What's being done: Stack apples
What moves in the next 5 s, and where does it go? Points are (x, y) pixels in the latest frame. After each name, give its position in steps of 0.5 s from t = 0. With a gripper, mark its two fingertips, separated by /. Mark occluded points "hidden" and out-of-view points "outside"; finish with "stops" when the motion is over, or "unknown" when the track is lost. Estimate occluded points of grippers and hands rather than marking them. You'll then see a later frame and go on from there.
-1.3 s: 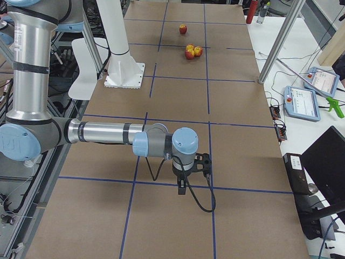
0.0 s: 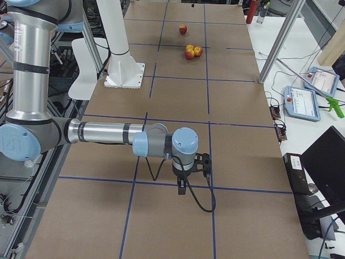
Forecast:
red and yellow apple: (183, 29) (183, 29) (183, 29) (183, 29) (183, 29) (183, 29) (185, 30) (188, 31) (191, 34) (196, 40) (195, 44)
right gripper: (193, 7)/(193, 4) (192, 20)/(192, 16) (188, 25)/(188, 21) (185, 28)/(185, 25) (184, 30)/(184, 26) (182, 31)/(182, 27) (184, 31)/(184, 28) (187, 32)/(187, 29) (190, 36)/(190, 32) (195, 42)/(195, 38) (194, 46)/(194, 41)

